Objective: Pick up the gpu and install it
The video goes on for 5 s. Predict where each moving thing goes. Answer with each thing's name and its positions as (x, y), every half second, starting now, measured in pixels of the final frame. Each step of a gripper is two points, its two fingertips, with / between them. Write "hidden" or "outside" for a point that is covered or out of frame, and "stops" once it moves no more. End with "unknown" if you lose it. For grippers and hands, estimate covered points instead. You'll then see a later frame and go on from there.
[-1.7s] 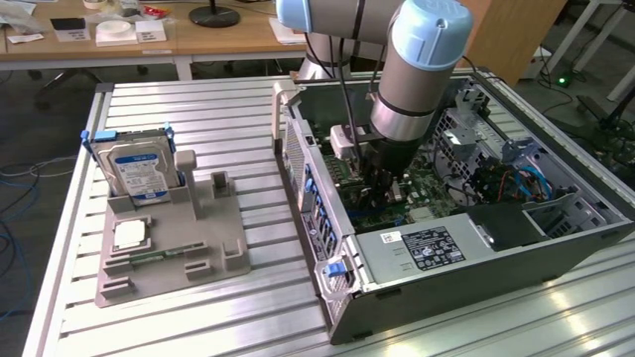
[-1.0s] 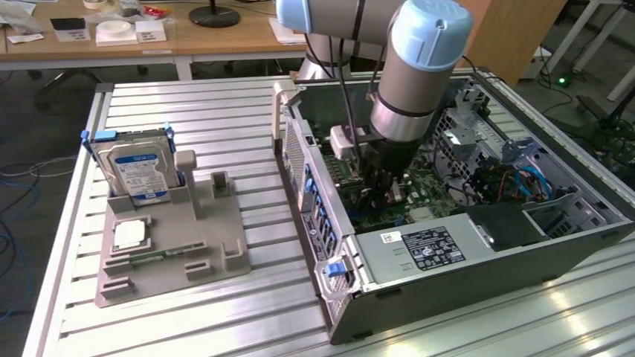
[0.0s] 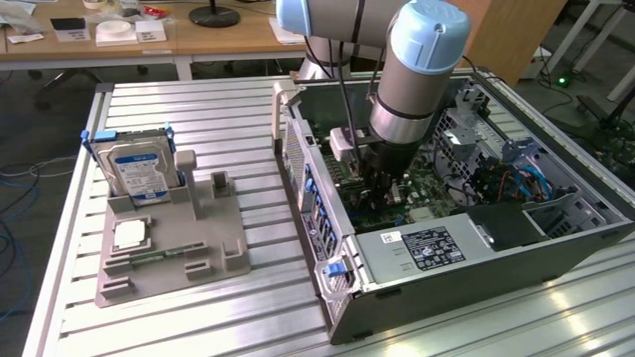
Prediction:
gripper: (366, 204)/(370, 213) (366, 204)/(370, 213) (366, 204)/(370, 213) (366, 204)/(369, 213) (365, 204)/(369, 213) (365, 204)/(368, 213) (364, 204)/(368, 213) (364, 204)/(368, 213) (365, 201)/(370, 212) (372, 181)/(378, 192) (373, 180)/(378, 191)

